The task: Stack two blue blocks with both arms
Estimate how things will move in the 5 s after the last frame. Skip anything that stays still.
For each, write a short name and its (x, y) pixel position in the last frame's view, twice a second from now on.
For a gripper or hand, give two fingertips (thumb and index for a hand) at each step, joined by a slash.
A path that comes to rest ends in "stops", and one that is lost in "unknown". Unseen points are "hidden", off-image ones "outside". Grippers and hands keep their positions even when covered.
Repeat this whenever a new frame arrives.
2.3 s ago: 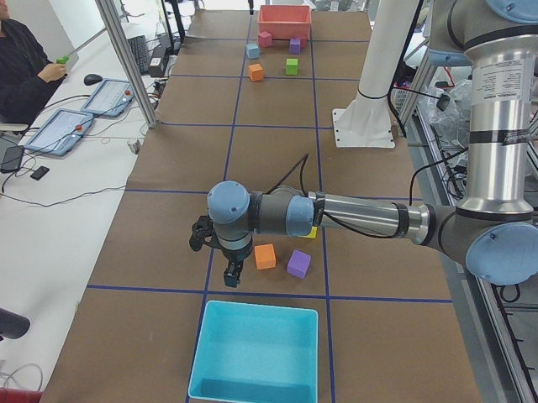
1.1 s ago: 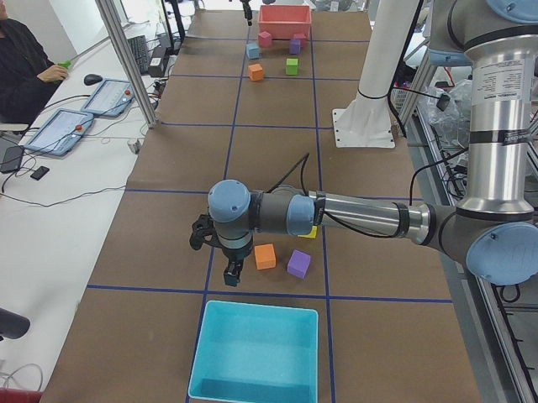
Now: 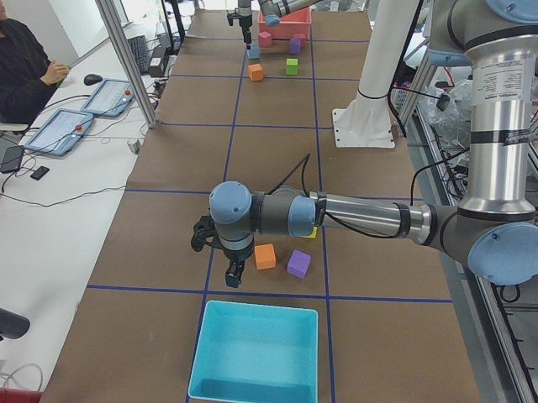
light blue block: (253, 51) (253, 51) (253, 51) (253, 51) (253, 51) (248, 54) (242, 56) (249, 70) (258, 87) (266, 102) (269, 112)
human hand: (64, 65)/(70, 68) (72, 69)/(77, 72) (80, 74)/(85, 76) (87, 78)/(92, 80) stops
robot's left gripper: (237, 281)/(247, 252) (238, 281)/(247, 252) (237, 281)/(247, 252) (237, 281)/(247, 252) (237, 280)/(246, 251) (226, 263)/(232, 235) (228, 229)/(231, 205) (231, 199)/(234, 179) (231, 203)/(233, 185) (229, 211)/(232, 192) (231, 212)/(234, 194)
robot's right gripper: (250, 50)/(247, 44) (251, 51)/(248, 45) (255, 54)/(252, 47) (256, 55)/(253, 49) (255, 55)/(253, 51) (247, 52)/(246, 47) (242, 54)/(242, 49) (247, 74)/(247, 69) (257, 92)/(258, 85) (268, 106)/(269, 99) (268, 115)/(269, 108)

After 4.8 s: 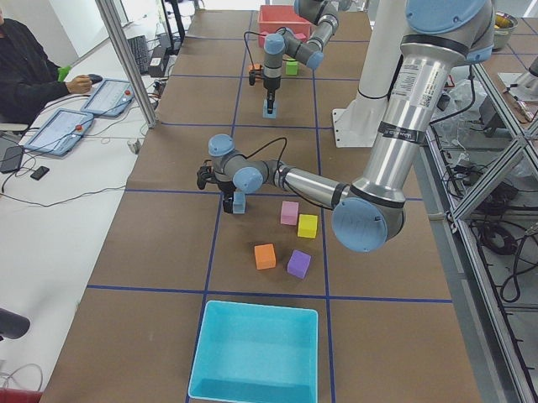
light blue block: (270, 109) (266, 116) (264, 121) (262, 123) (262, 123) hidden hidden hidden (262, 123) stops
light blue block: (237, 202) (237, 202) (237, 202) (237, 202) (237, 198) (235, 159) (244, 140) (255, 123) (266, 108) stops
robot's left gripper: (230, 212)/(233, 194) (232, 212)/(234, 194) (232, 211)/(235, 194) (233, 211)/(235, 196) (233, 205)/(235, 194) (231, 167)/(232, 157) (245, 131)/(243, 122) (257, 118)/(255, 110) (264, 114)/(263, 107) stops
robot's right gripper: (269, 113)/(270, 106) (267, 118)/(268, 111) (262, 123)/(263, 117) (260, 124)/(262, 114) (253, 111)/(256, 102) (243, 71)/(245, 63) (238, 40)/(238, 33) (234, 24)/(232, 16) (235, 19)/(234, 12) stops

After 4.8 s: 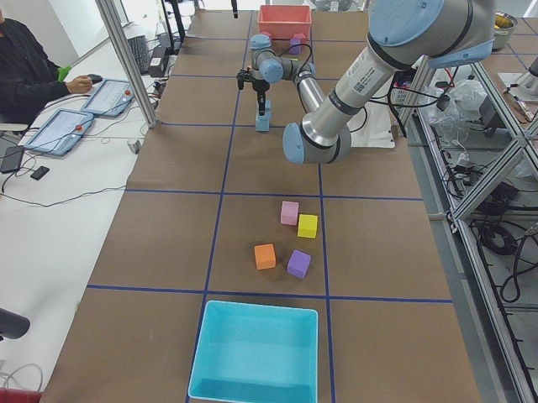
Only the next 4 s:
robot's left gripper: (262, 115)/(261, 108) (261, 116)/(261, 109) (260, 116)/(260, 106) (241, 110)/(243, 96) (215, 137)/(222, 119) (205, 195)/(216, 172) (222, 236)/(230, 208) (230, 252)/(237, 223) (235, 257)/(241, 228)
robot's right gripper: (238, 19)/(237, 12) (238, 19)/(237, 12) (238, 19)/(237, 12) (239, 19)/(238, 13) (239, 19)/(238, 13) (239, 18)/(238, 12) (238, 14)/(237, 8) (248, 16)/(247, 9) (257, 17)/(256, 10)

